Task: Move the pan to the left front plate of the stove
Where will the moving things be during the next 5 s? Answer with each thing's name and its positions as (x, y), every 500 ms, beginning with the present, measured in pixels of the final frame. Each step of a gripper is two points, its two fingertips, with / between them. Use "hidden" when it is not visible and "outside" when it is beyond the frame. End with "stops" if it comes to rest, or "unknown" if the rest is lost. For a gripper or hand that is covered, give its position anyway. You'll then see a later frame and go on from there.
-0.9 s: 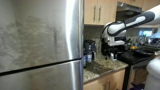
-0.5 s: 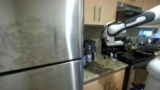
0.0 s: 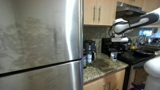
gripper: (119, 51)/(111, 51) (124, 50)/(116, 50) (135, 47)/(127, 47) (139, 48)/(131, 49) (140, 49)/(132, 49) (136, 52)/(129, 53) (130, 53)/(123, 53) (131, 53)/(125, 54) (129, 54)/(122, 55) (128, 55)/(122, 55) (127, 55)/(123, 55)

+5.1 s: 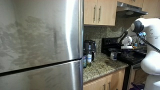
small black frying pan: (116, 51) (118, 51) (120, 51) (122, 52) (124, 53) (127, 54) (129, 54) (130, 54) (125, 54) (128, 54) (129, 55)
gripper: (127, 55)/(123, 55) (126, 55)/(124, 55) (127, 56)/(126, 56) (129, 56)/(127, 56) (133, 58)/(132, 57) (131, 58)/(129, 58) (133, 58)/(131, 58) (131, 57)/(130, 57) (133, 56)/(131, 56) (136, 60)/(134, 60) (136, 59)/(134, 59)

